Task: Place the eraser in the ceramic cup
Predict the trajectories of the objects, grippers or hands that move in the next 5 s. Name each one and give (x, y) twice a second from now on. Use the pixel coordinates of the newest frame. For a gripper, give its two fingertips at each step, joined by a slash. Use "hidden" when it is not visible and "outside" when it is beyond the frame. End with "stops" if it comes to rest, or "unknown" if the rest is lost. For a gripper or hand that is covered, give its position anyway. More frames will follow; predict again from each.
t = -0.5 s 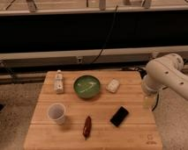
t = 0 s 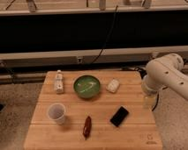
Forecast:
robot's right gripper: (145, 109)/(140, 88) (145, 109)/(140, 88) (145, 109)/(140, 88) (137, 114)/(130, 93) (134, 120)/(126, 99) (130, 124)/(120, 104) (127, 126)/(117, 107) (126, 126)/(115, 107) (123, 124)/(114, 109) (118, 118)/(115, 113) (116, 114)/(114, 112)

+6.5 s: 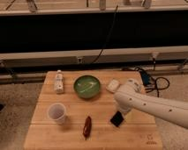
black eraser: (119, 116) (119, 116) (120, 117) (121, 119) (120, 119) (118, 118) (115, 114) (111, 112) (104, 110) (96, 109) (89, 107)
robot's right gripper: (127, 123)/(113, 105) (128, 128)/(115, 110) (125, 127)/(113, 112) (120, 123)/(116, 117) (119, 120)/(118, 119) (116, 119)/(115, 118) (114, 115)/(113, 114) (112, 112)/(110, 111) (105, 109)/(104, 108) (97, 108)/(96, 107) (91, 107)/(90, 106)

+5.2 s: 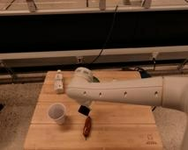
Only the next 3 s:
black eraser: (86, 106) (78, 107) (74, 108) (69, 108) (62, 106) (57, 109) (55, 109)
robot's right gripper: (86, 107)/(85, 106) (78, 108)/(77, 108) (73, 110)/(72, 109) (71, 109)/(69, 109) (61, 107)/(59, 107) (60, 111)/(51, 111) (66, 112)/(43, 111)

